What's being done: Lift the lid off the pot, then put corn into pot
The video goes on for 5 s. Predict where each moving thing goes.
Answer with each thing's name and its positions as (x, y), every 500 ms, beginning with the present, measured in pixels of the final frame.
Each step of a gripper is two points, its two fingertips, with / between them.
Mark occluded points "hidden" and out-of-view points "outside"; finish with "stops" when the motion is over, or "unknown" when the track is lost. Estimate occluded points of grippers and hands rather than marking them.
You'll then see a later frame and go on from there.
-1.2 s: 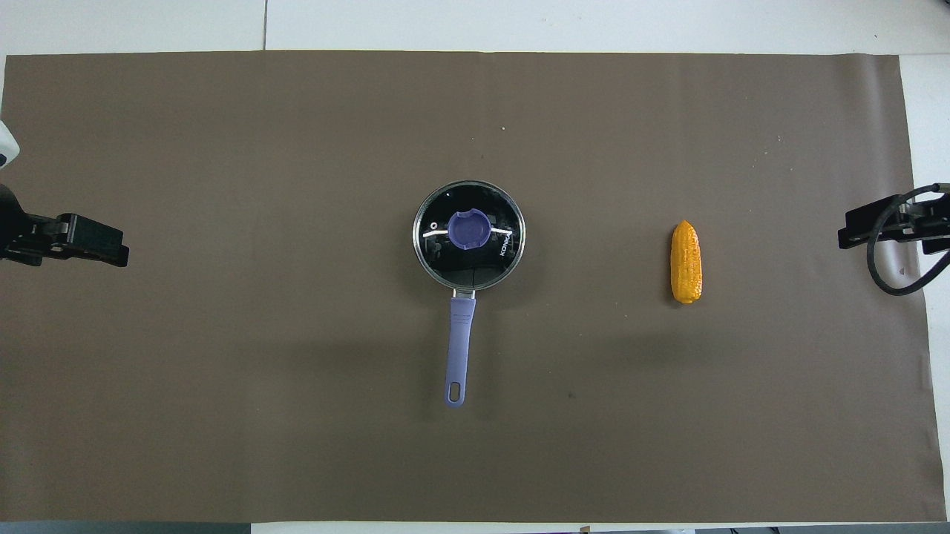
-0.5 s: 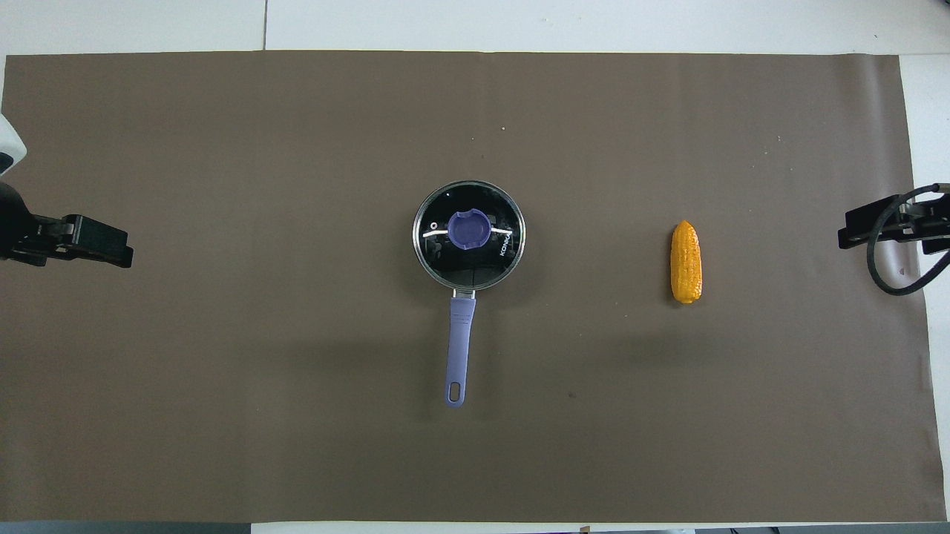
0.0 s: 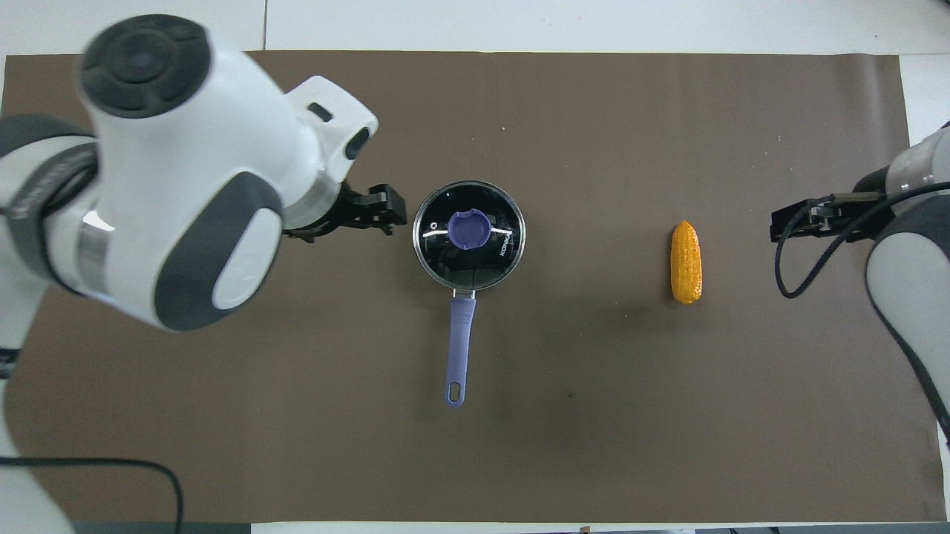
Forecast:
glass lid with purple knob: (469, 234) (469, 234) (469, 234) (469, 234) (469, 234) (469, 234) (469, 233) (409, 213) (247, 192) (110, 212) (145, 239)
yellow corn cob: (686, 263) (686, 263) (686, 263) (686, 263) (687, 258) (687, 236) (669, 225) (643, 219) (612, 206) hidden hidden
robot's left gripper: (381, 225)/(309, 233) (504, 223)/(444, 231) (501, 220)/(442, 230) (497, 221)/(440, 233) (497, 222)/(440, 235) (496, 222)/(443, 236) (489, 225)/(450, 236) (474, 210)/(430, 225) (202, 174)/(149, 187) (126, 221)/(83, 226) (158, 240)/(120, 243)
robot's right gripper: (848, 234)/(778, 234) (744, 248)/(688, 251) (720, 261)/(671, 265) (705, 267)/(666, 271) (696, 267)/(674, 270) (702, 241)/(679, 243) (682, 234)/(659, 234) (676, 233)/(652, 233) (552, 220)/(527, 218) (481, 224)/(458, 223) (483, 245)/(461, 244)

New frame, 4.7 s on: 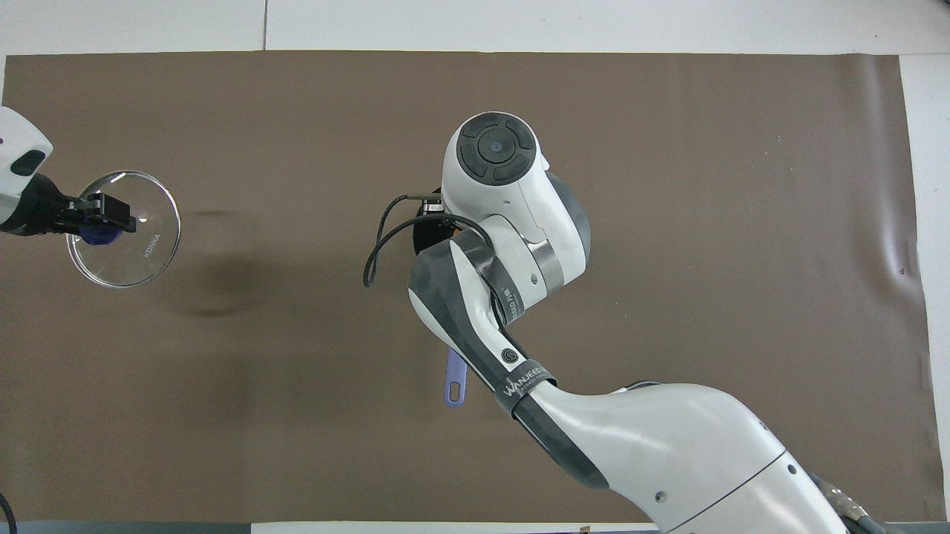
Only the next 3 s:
glass lid with purple knob: (125, 228) (158, 246) (166, 249) stops
robot's left gripper: (145, 235)/(105, 238) (164, 241)/(127, 244) (171, 244)/(134, 247) (174, 245)/(135, 247) (149, 218)/(90, 219) (102, 232)/(29, 232) (105, 262)/(27, 261)
robot's right gripper: (480, 234)/(457, 233) (485, 245)/(463, 244) (546, 205)/(487, 200) (772, 169)/(695, 163) (914, 234)/(831, 230) (930, 246)/(848, 246) (939, 247)/(856, 247)

